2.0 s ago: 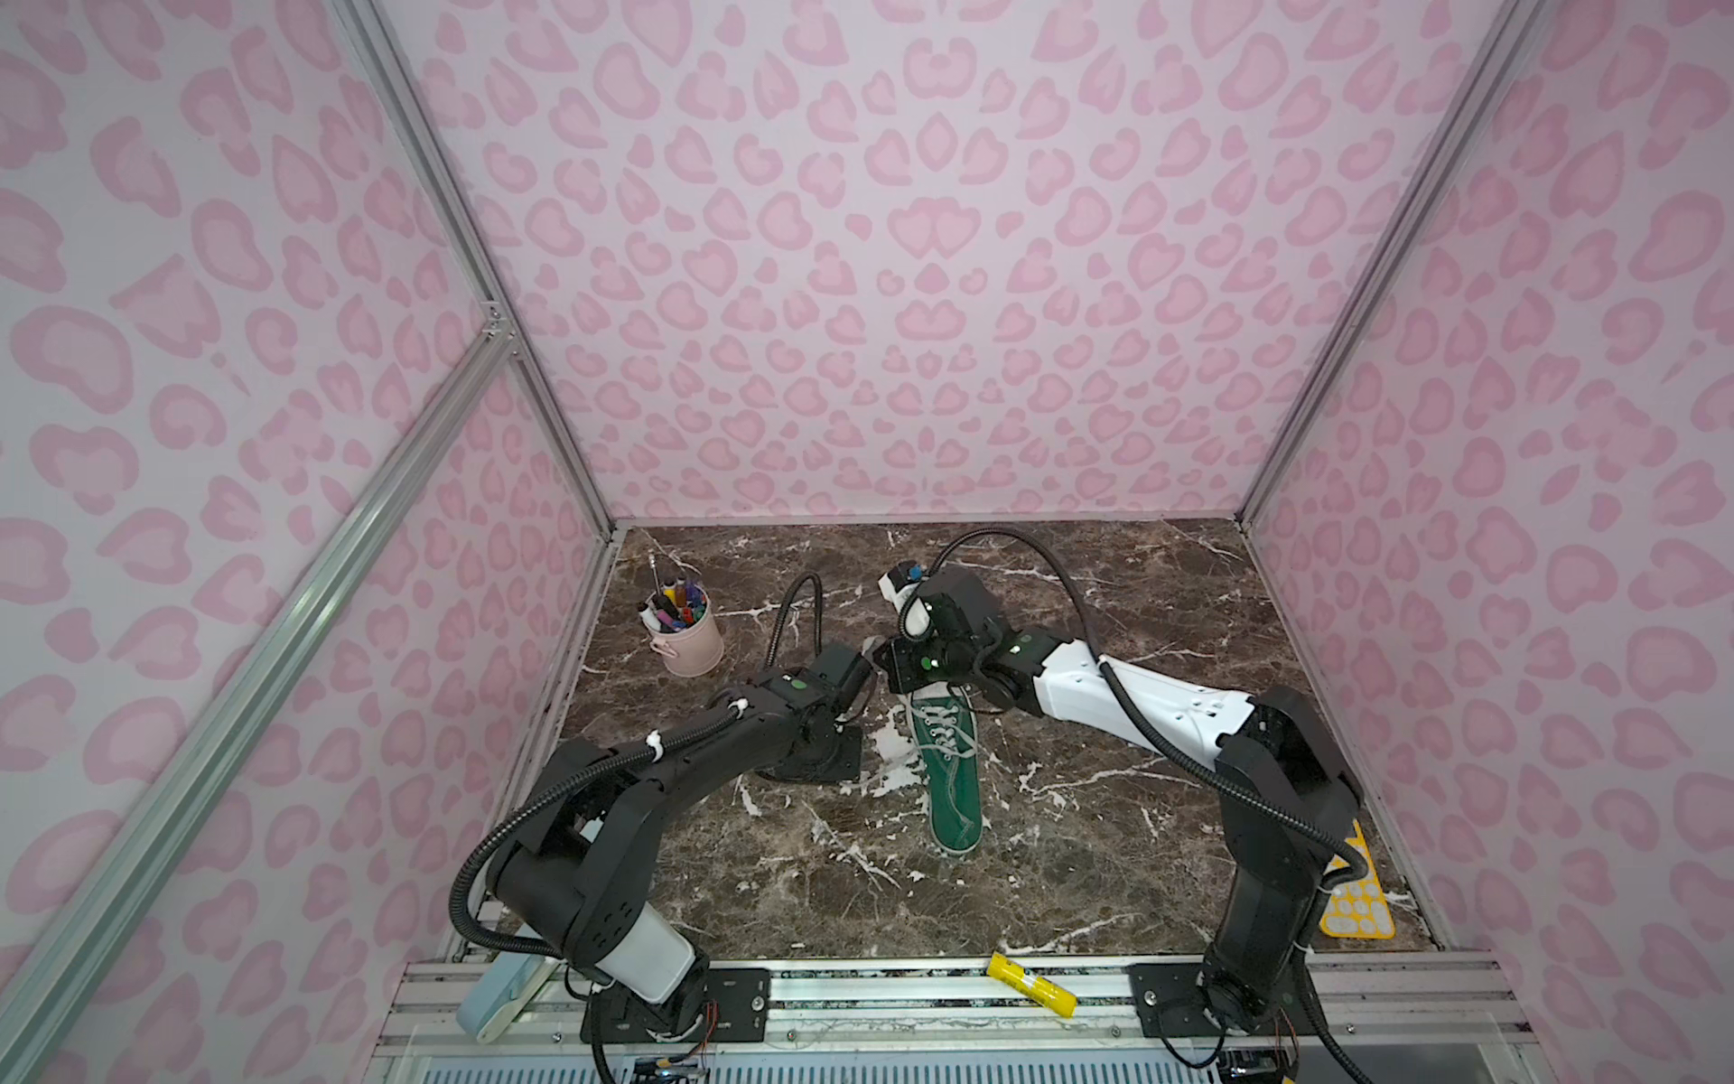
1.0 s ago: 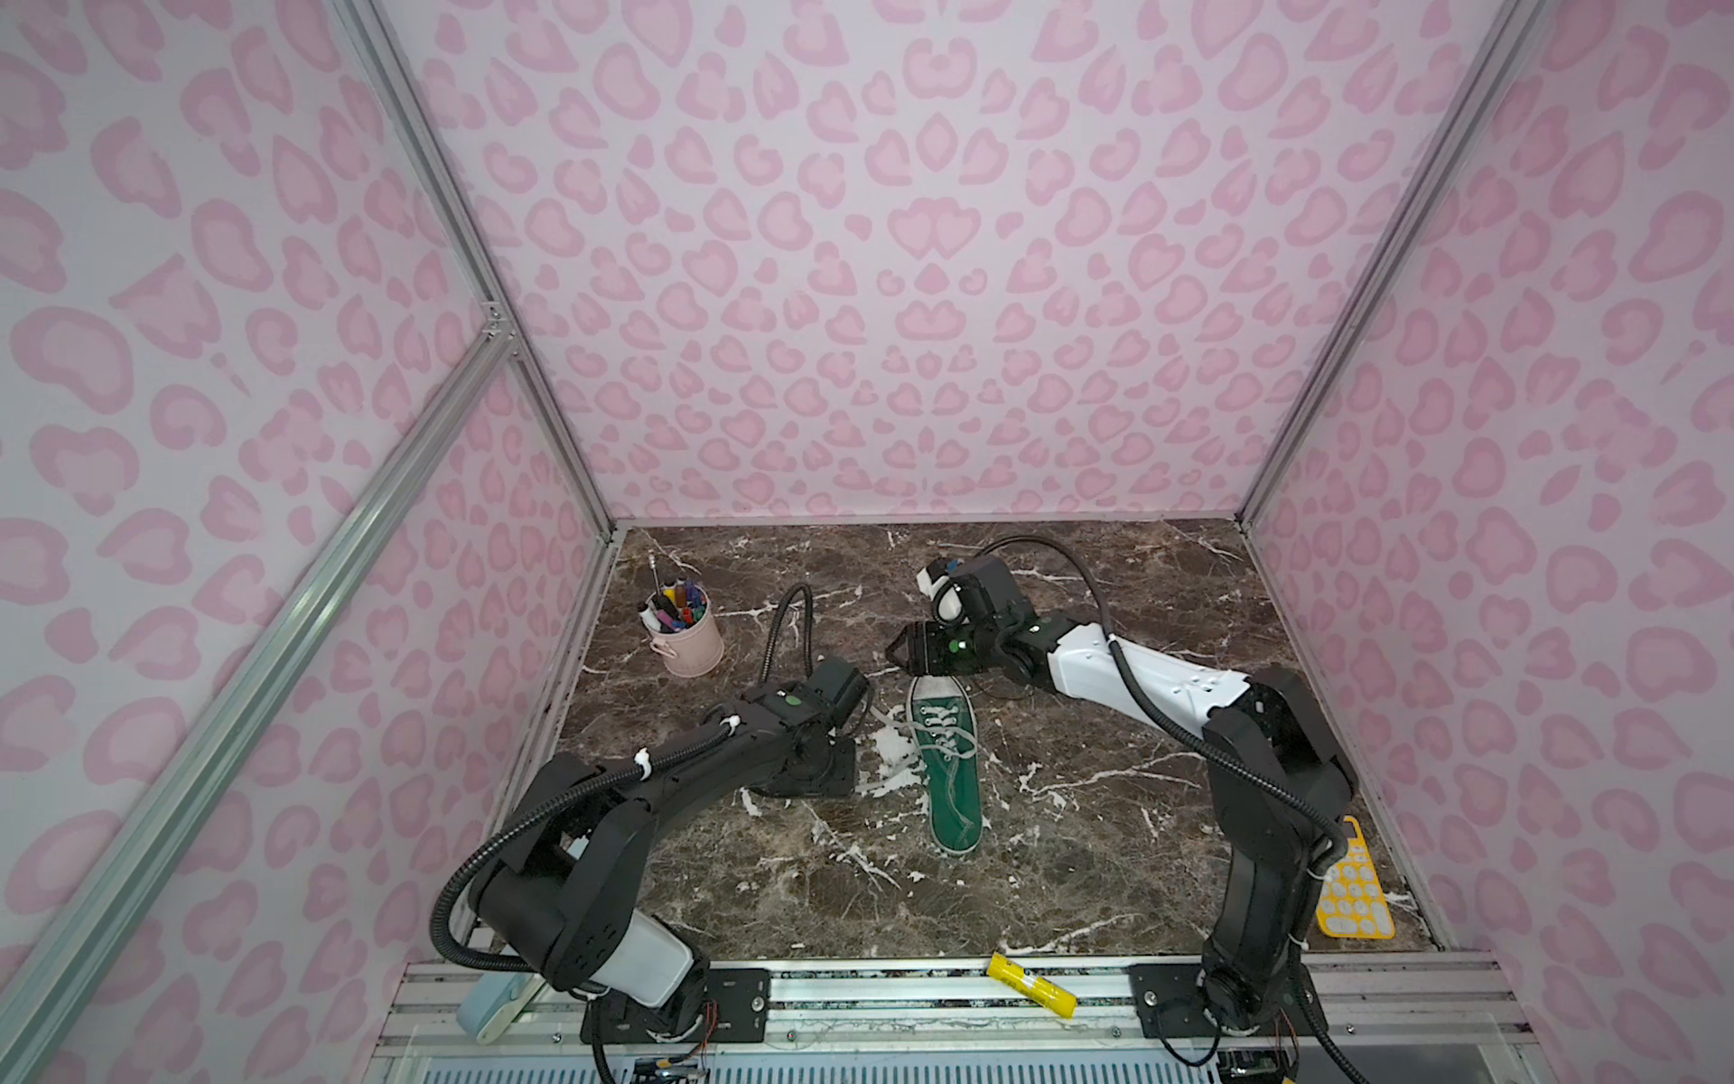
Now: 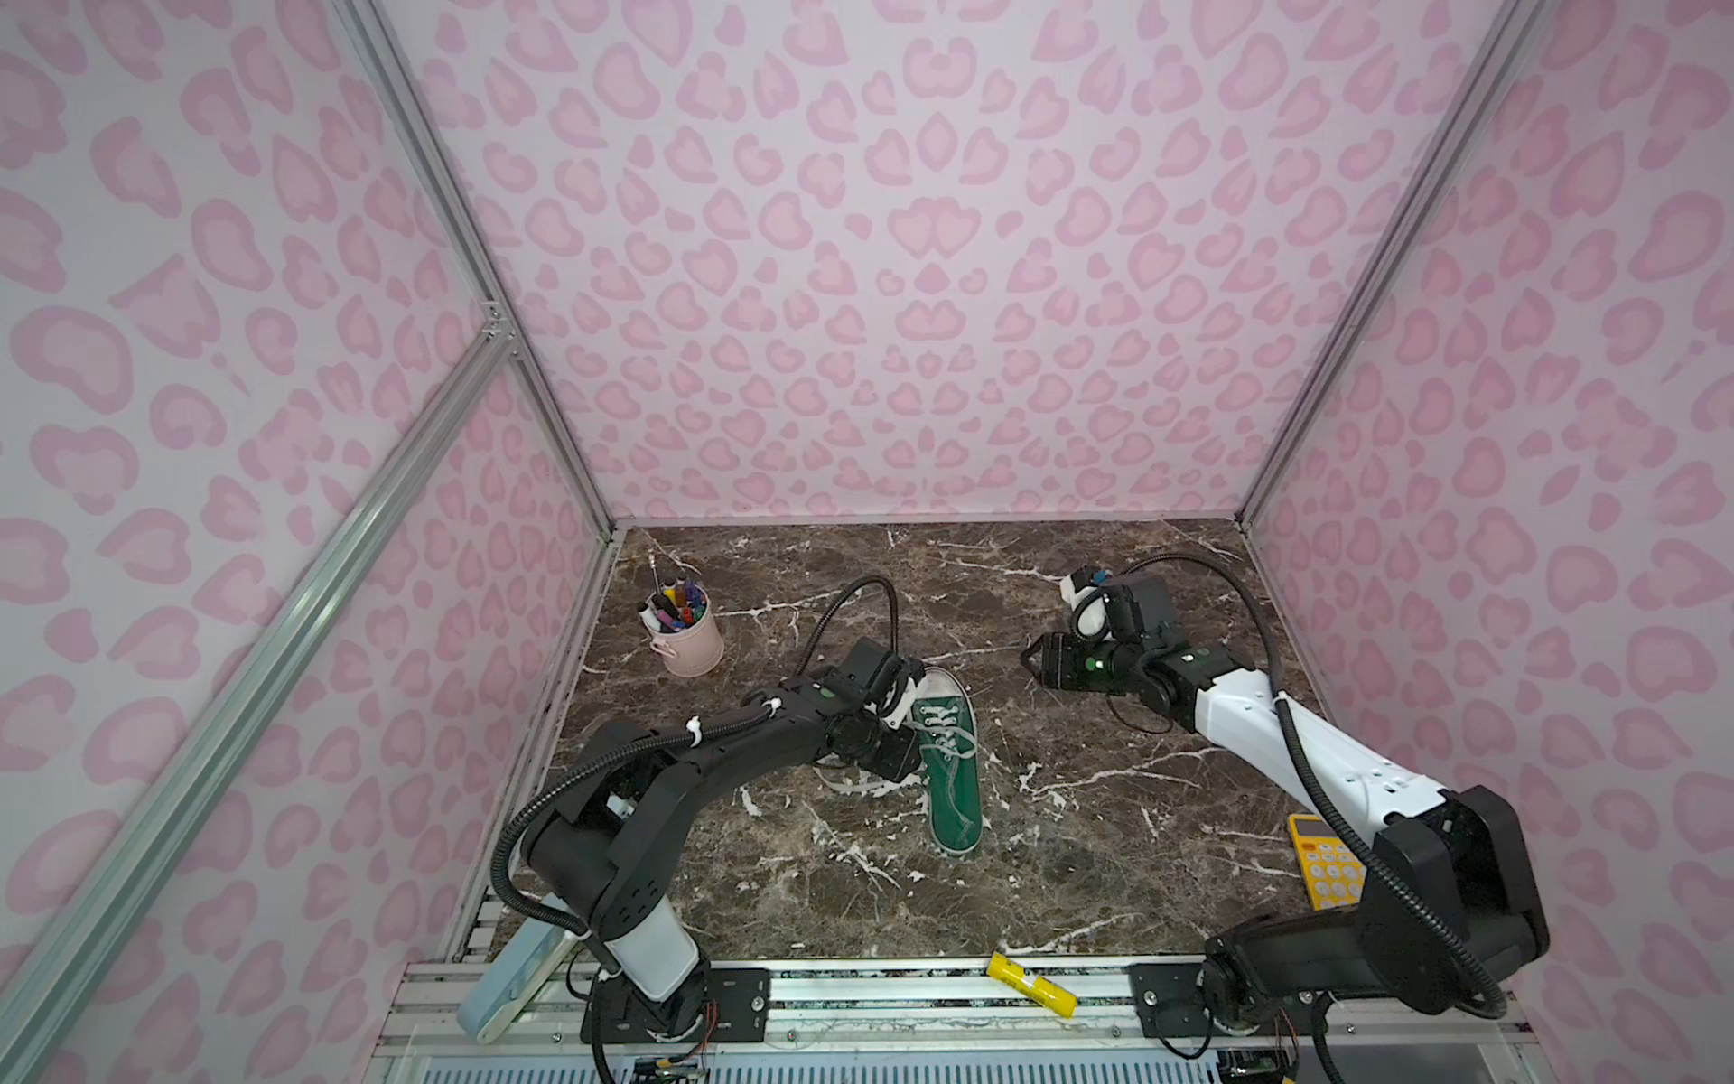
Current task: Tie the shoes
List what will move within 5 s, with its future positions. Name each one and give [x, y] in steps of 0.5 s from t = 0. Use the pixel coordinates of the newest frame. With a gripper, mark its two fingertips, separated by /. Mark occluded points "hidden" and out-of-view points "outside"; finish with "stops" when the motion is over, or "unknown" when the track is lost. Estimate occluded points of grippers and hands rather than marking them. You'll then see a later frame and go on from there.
robot's left gripper: [897, 752]/[918, 761] [906, 767]/[910, 769] [926, 735]/[926, 735] [965, 704]/[967, 705] [965, 699]/[982, 705] [942, 694]/[978, 707] [939, 693]/[974, 705] [938, 691]/[972, 703] [933, 688]/[968, 699] [906, 699]/[931, 703] [914, 716]/[930, 717]
robot's right gripper: [1023, 658]/[1054, 660] [1026, 663]/[1057, 665] [1037, 672]/[1068, 674] [1051, 680]/[1082, 684] [1049, 684]/[1080, 688] [1030, 691]/[1059, 696] [1002, 708]/[1024, 713] [973, 708]/[993, 714] [972, 708]/[993, 714] [991, 698]/[1012, 704] [999, 699]/[1020, 706]

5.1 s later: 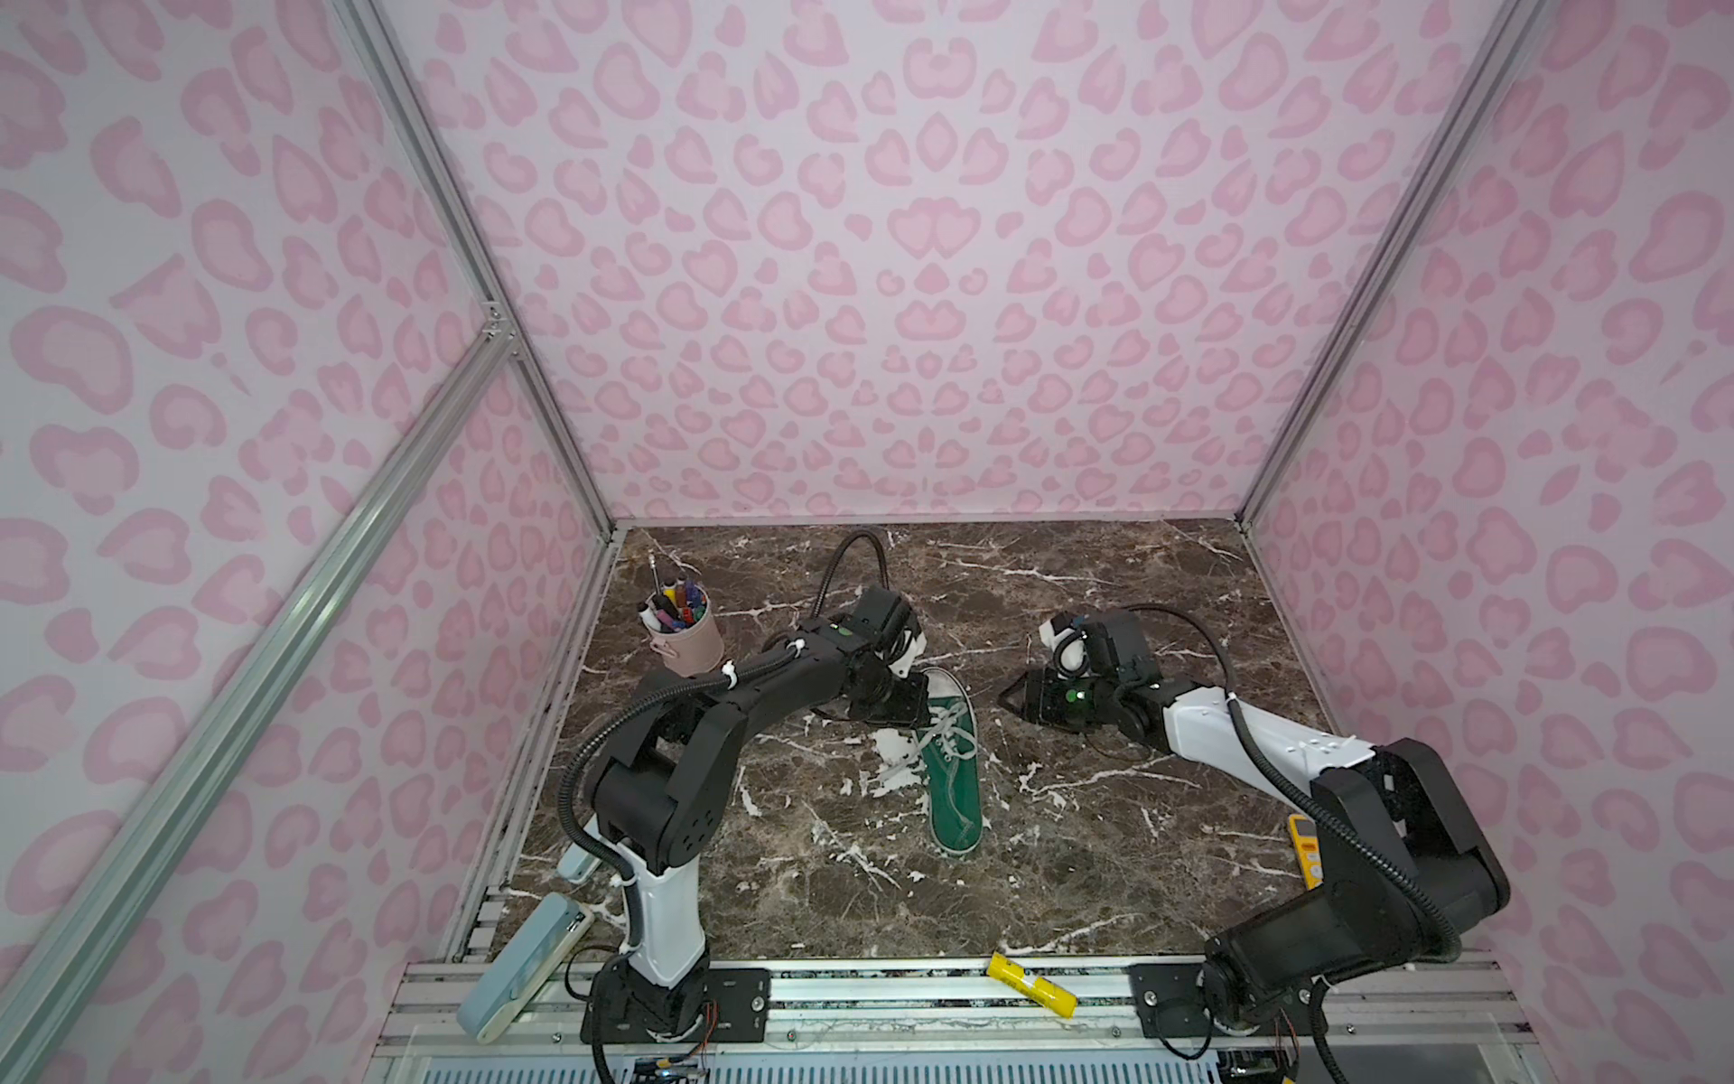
robot's right gripper: [1000, 699]/[1021, 706] [1003, 702]/[1024, 708] [986, 694]/[1003, 700] [947, 706]/[955, 711] [936, 711]/[943, 717] [941, 698]/[949, 705] [948, 706]/[954, 711] [941, 722]/[946, 725] [943, 722]/[948, 726] [985, 728]/[991, 733] [968, 739]/[972, 743]

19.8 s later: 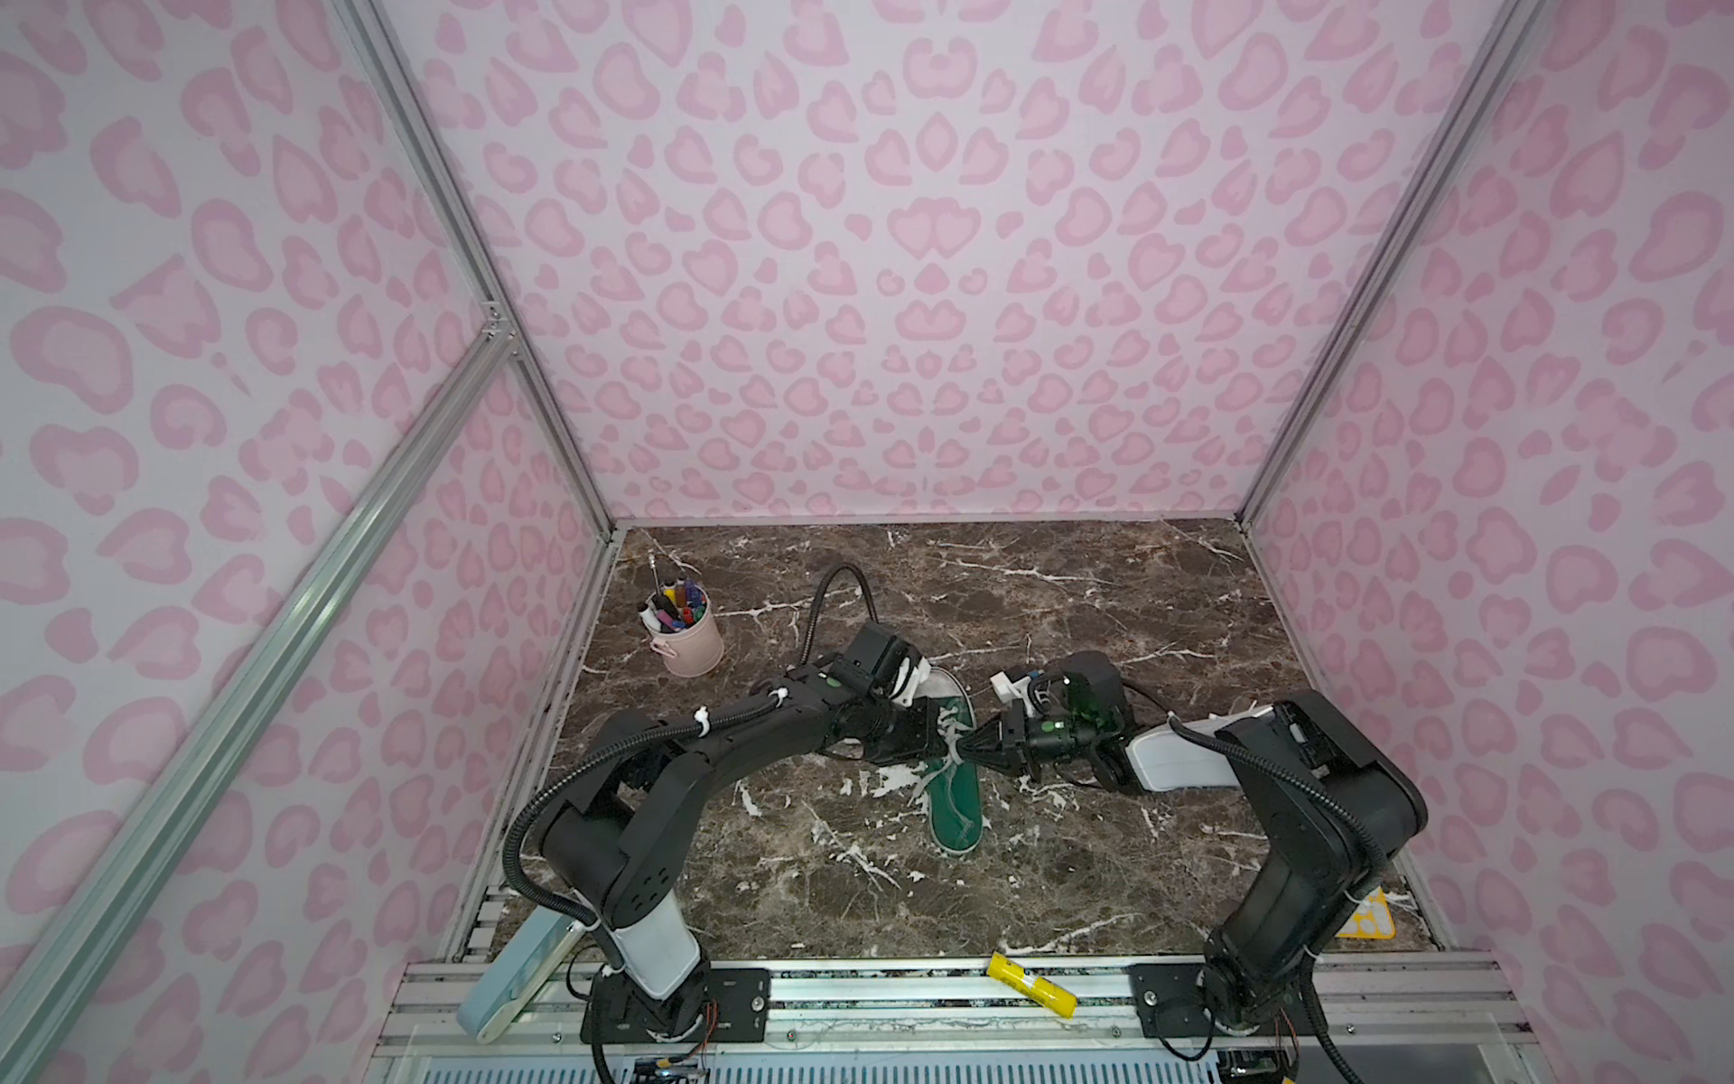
robot's left gripper: [947, 749]/[947, 749] [951, 748]/[951, 748] [950, 747]/[950, 747] [944, 743]/[952, 741] [944, 717]/[966, 715] [955, 725]/[974, 725] [965, 729]/[965, 729] [951, 732]/[951, 732] [932, 729]/[932, 729] [911, 724]/[911, 724] [907, 722]/[911, 722]

